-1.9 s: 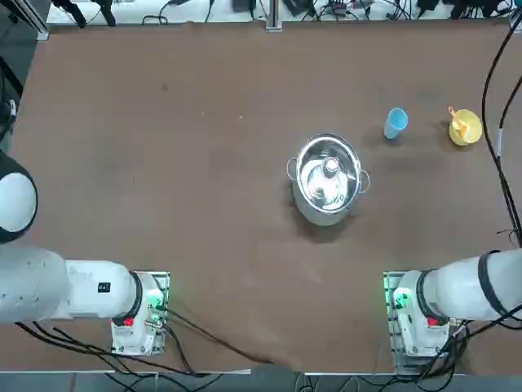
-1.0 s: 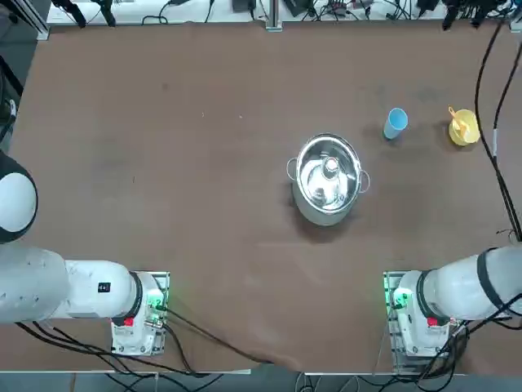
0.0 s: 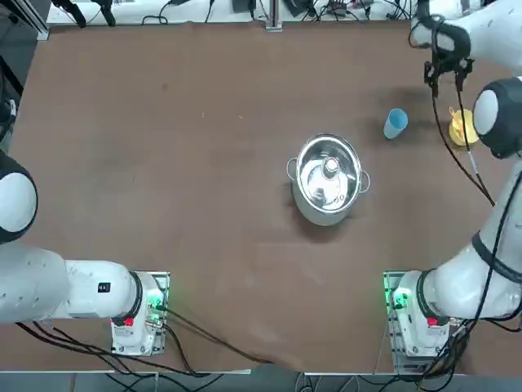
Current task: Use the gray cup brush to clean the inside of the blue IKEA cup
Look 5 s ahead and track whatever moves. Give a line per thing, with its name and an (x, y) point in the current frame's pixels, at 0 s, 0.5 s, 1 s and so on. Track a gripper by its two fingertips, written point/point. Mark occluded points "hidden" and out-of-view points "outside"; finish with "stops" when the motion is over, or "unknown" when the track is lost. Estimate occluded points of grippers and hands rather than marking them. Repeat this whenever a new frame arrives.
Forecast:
orange cup brush: (458, 122) (458, 122) (458, 122) (458, 122) (458, 122) (458, 122) (458, 122) (458, 122) (461, 114) (466, 103) (470, 93)
right gripper: (435, 96)/(460, 91) (441, 106)/(462, 102) (442, 111)/(461, 107) (444, 113)/(460, 108) (445, 114)/(460, 109) (446, 115)/(458, 111) (448, 115)/(455, 112) (449, 116)/(454, 113) (453, 107)/(459, 105) (460, 95)/(465, 93) (466, 82)/(472, 81)

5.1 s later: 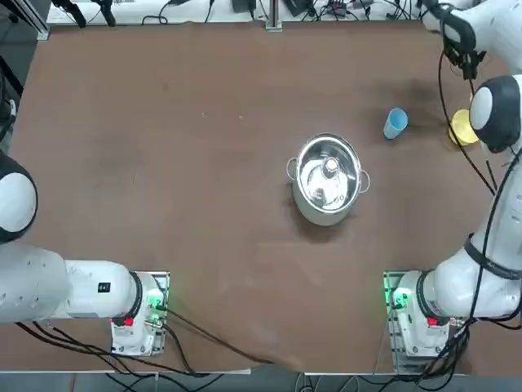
orange cup brush: (471, 90) (449, 77) (424, 79) (412, 89) (406, 105) (405, 112) (402, 114) (400, 114) (402, 113) (398, 112) (395, 116)
right gripper: (467, 79)/(474, 78) (448, 62)/(454, 62) (426, 60)/(433, 61) (414, 73)/(421, 74) (408, 92)/(415, 93) (407, 100)/(413, 100) (405, 102)/(410, 103) (403, 101)/(409, 102) (405, 100)/(410, 101) (400, 100)/(405, 101) (395, 105)/(401, 106)

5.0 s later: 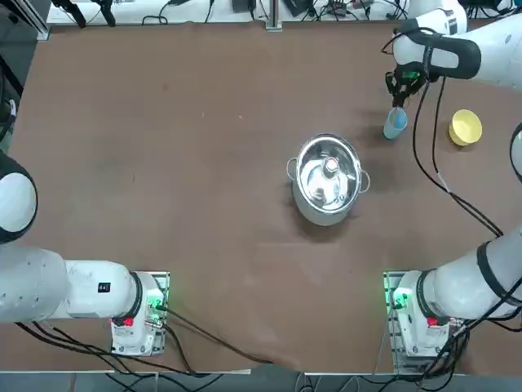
orange cup brush: (395, 116) (400, 119) (401, 115) (401, 110) (398, 113) (400, 118) (405, 117) (403, 110) (397, 109) (394, 113) (396, 118)
right gripper: (395, 105)/(401, 106) (401, 109)/(407, 109) (402, 103)/(408, 104) (403, 98)/(409, 98) (398, 101)/(405, 102) (400, 108)/(406, 109) (407, 106)/(413, 107) (404, 98)/(410, 98) (397, 95)/(403, 96) (394, 101)/(400, 102) (397, 106)/(403, 107)

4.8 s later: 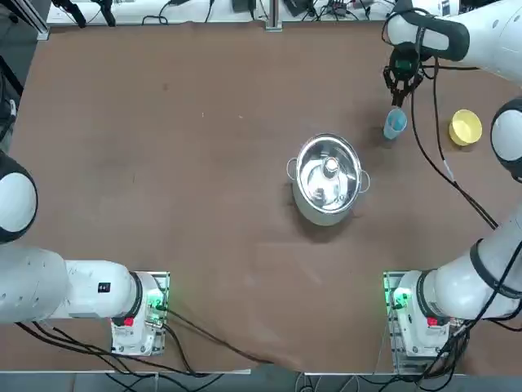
orange cup brush: (394, 117) (399, 119) (397, 113) (395, 108) (400, 105) (427, 100) (455, 95) (462, 102) (463, 112) (461, 120) (462, 122)
right gripper: (394, 105)/(400, 105) (400, 108)/(405, 109) (397, 101)/(403, 102) (394, 95)/(400, 96) (400, 92)/(406, 92) (428, 86)/(434, 86) (456, 81)/(462, 79) (464, 89)/(470, 87) (464, 101)/(470, 100) (461, 110)/(468, 109) (462, 113)/(470, 112)

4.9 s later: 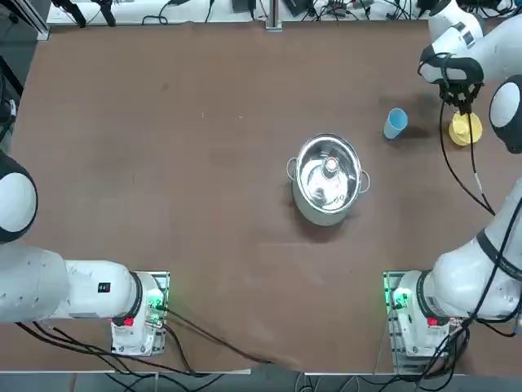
right gripper: (462, 113)/(469, 112) (461, 114)/(473, 112) (459, 116)/(476, 112) (448, 102)/(472, 97) (443, 85)/(469, 81) (446, 74)/(473, 70) outside outside outside (454, 16)/(484, 18) (454, 16)/(484, 17)

